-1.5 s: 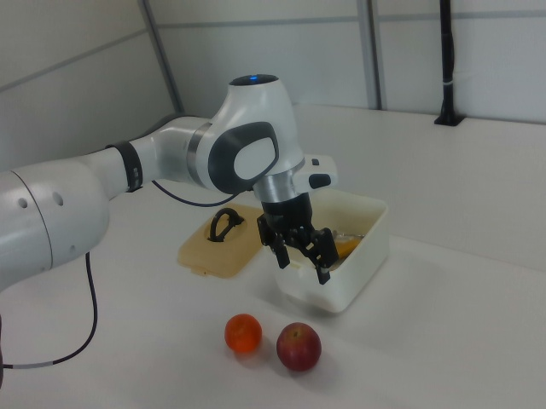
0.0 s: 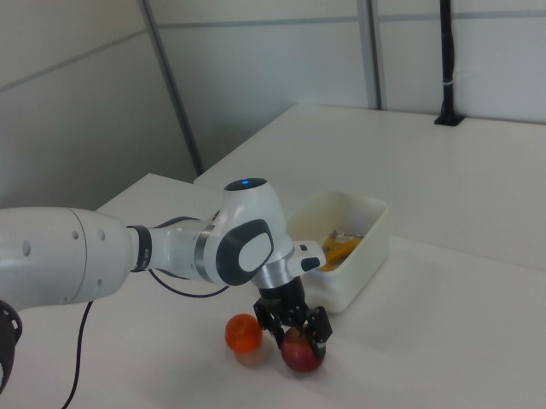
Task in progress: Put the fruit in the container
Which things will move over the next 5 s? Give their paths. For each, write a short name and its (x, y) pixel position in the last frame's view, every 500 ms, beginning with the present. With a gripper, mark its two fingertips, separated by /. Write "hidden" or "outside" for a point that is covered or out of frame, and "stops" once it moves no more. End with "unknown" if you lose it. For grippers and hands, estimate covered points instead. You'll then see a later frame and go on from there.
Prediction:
red apple: (302, 349) (308, 297) (314, 245) (324, 255) (331, 272) stops
orange: (243, 333) (243, 333) (243, 333) (243, 333) (243, 333) (244, 333) (245, 331) (252, 309) (266, 250) (276, 246) (285, 257)
gripper: (321, 355)/(287, 347) (321, 302)/(287, 292) (334, 235)/(301, 221) (328, 242)/(294, 228) (290, 284)/(253, 271) (258, 323)/(222, 316) (260, 341)/(226, 337) (258, 329)/(230, 326) (267, 263)/(239, 258) (305, 245)/(279, 237) (308, 257)/(273, 245)

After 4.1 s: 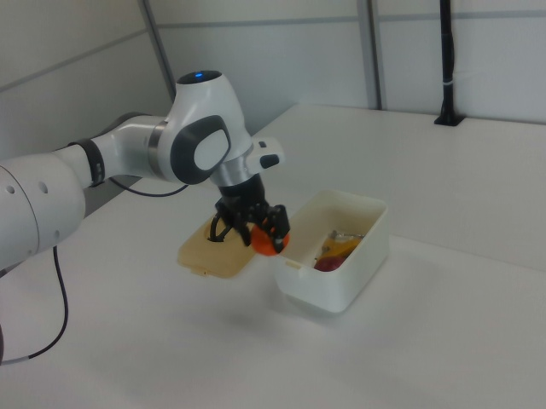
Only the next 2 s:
orange: (270, 237) (278, 248) (287, 259) (295, 270) (295, 270)
gripper: (278, 250)/(251, 245) (308, 247)/(280, 238) (305, 259)/(269, 246) (309, 267)/(271, 254) (312, 268)/(274, 256)

